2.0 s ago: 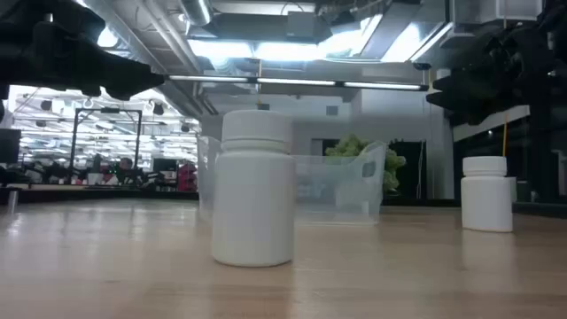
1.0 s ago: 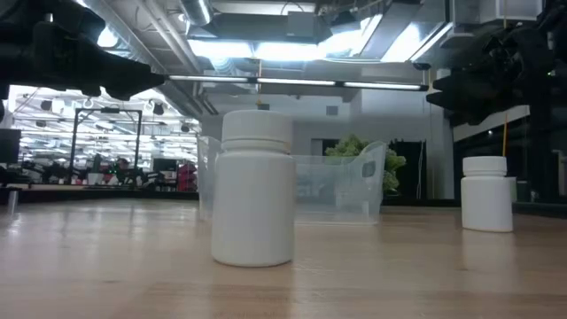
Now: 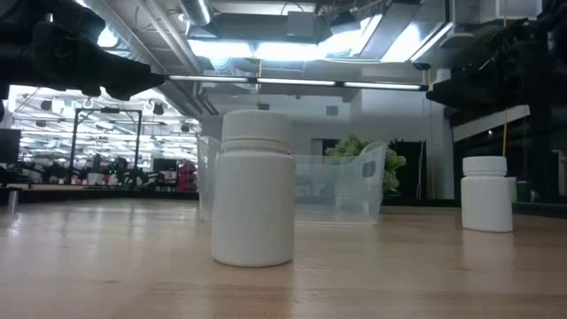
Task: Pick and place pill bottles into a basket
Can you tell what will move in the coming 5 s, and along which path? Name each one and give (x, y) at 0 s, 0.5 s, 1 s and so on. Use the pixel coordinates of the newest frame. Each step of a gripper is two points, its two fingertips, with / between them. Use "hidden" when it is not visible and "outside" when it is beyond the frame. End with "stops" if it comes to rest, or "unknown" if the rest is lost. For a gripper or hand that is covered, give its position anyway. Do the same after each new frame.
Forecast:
robot's left gripper: (165, 81)/(152, 72) (165, 81)/(152, 72) (162, 49)/(144, 24) (163, 63)/(162, 35) (158, 70)/(161, 46) outside (250, 4)/outside (251, 94)/(265, 84) (237, 145)/(252, 143) (237, 168)/(251, 167) (233, 178)/(249, 178)
robot's right gripper: (431, 89)/(426, 95) (432, 83)/(426, 96) (433, 58)/(426, 81) (444, 19)/(441, 38) (446, 17)/(444, 34) outside/(454, 10) outside/(453, 5) outside outside stops

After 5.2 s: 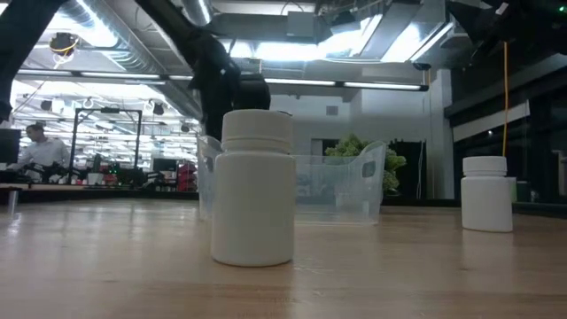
white pill bottle: hidden hidden hidden hidden hidden hidden hidden hidden (279, 83) (261, 106) hidden
robot's left gripper: (224, 192)/(240, 193) (235, 176)/(252, 175) (240, 173)/(258, 171) (234, 182)/(251, 180) (232, 185)/(248, 184) (240, 183)/(248, 182) (244, 182)/(252, 181) (259, 125)/(268, 122) (283, 82)/(292, 76) (257, 97)/(264, 93) (242, 132)/(248, 130)
robot's right gripper: outside/(448, 1) outside/(448, 2) outside/(448, 2) outside/(448, 2) outside/(448, 2) outside/(448, 1) outside/(448, 2) (442, 10)/(436, 29) outside/(448, 6) outside outside

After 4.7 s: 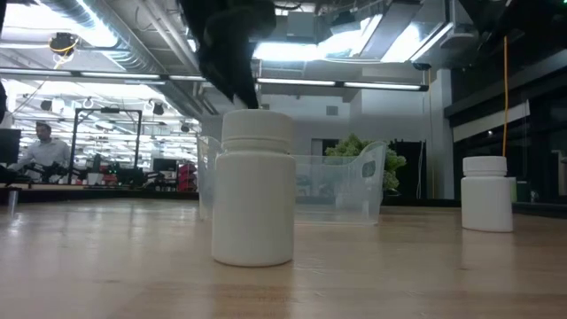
robot's left gripper: (250, 112)/(255, 109) (249, 140)/(255, 136) (248, 170)/(254, 169) (251, 167)/(266, 158) (248, 105)/(262, 100) (241, 11)/(265, 4) outside outside (184, 5)/outside (177, 8)/outside (170, 8)/(187, 2)
robot's right gripper: outside outside outside outside outside outside (480, 11)/(467, 35) (467, 56)/(467, 80) outside/(400, 27) (416, 42)/(404, 56) (510, 24)/(500, 35)

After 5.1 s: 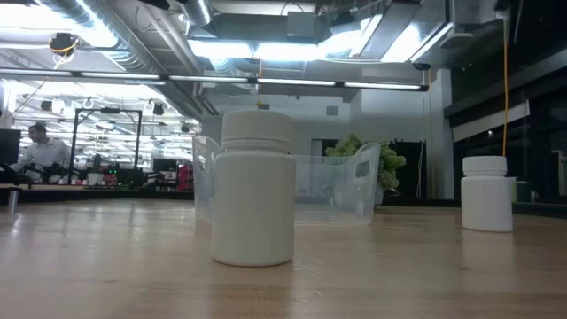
white pill bottle: (486, 194) (486, 194) (486, 194) (486, 194) (486, 194) (486, 194) (486, 194) (486, 194) (474, 190) (416, 92) (352, 83)
robot's right gripper: (524, 47)/(515, 57) (508, 73)/(498, 82) (511, 66)/(498, 87) (490, 62)/(477, 92) (491, 117)/(476, 132) (498, 164)/(484, 167) (487, 183)/(477, 188) (480, 184)/(471, 190) (468, 175)/(463, 181) (420, 73)/(417, 83) (347, 70)/(346, 79)

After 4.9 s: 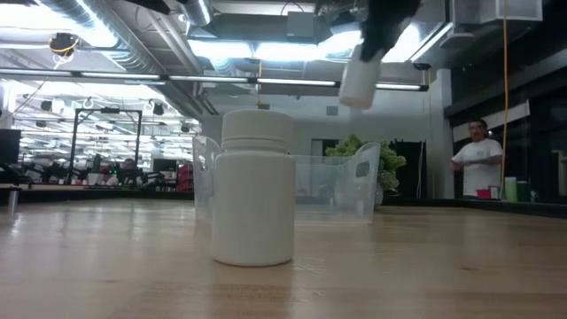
white pill bottle: (361, 76) (316, 108) (314, 128) (331, 159) (330, 174) (326, 183) stops
robot's left gripper: (171, 12)/(187, 2) (171, 13)/(188, 0) (171, 13)/(188, 1) (171, 13)/(188, 1) (171, 13)/(188, 2) (171, 13)/(188, 1) (172, 15)/(187, 2) (167, 23)/outside outside outside outside
robot's right gripper: (361, 63)/(360, 73) (316, 97)/(315, 104) (306, 107)/(306, 113) (326, 145)/(324, 149) (327, 165)/(327, 167) (326, 164)/(328, 169) (334, 96)/(334, 104) (378, 10)/(385, 22) (405, 1)/(416, 26) outside outside

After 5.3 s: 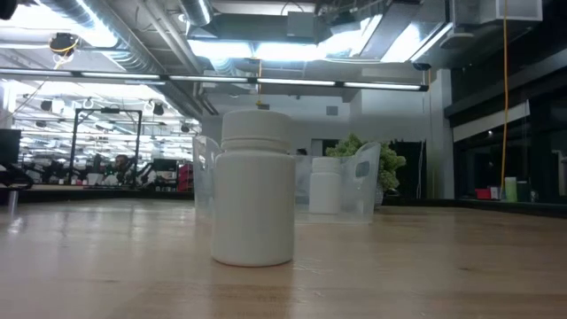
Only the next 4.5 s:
white pill bottle: hidden hidden hidden (51, 60) (140, 92) (230, 124) (301, 152) (298, 169) (296, 183) (296, 183)
robot's left gripper: outside outside outside (50, 67)/(59, 47) (227, 56)/(233, 33) (300, 110)/(304, 96) (298, 161)/(301, 155) (293, 178)/(297, 179) (291, 178)/(298, 180) (270, 139)/(280, 134)
robot's right gripper: outside outside outside outside outside/(395, 0) outside/(417, 7) outside/(423, 5) stops

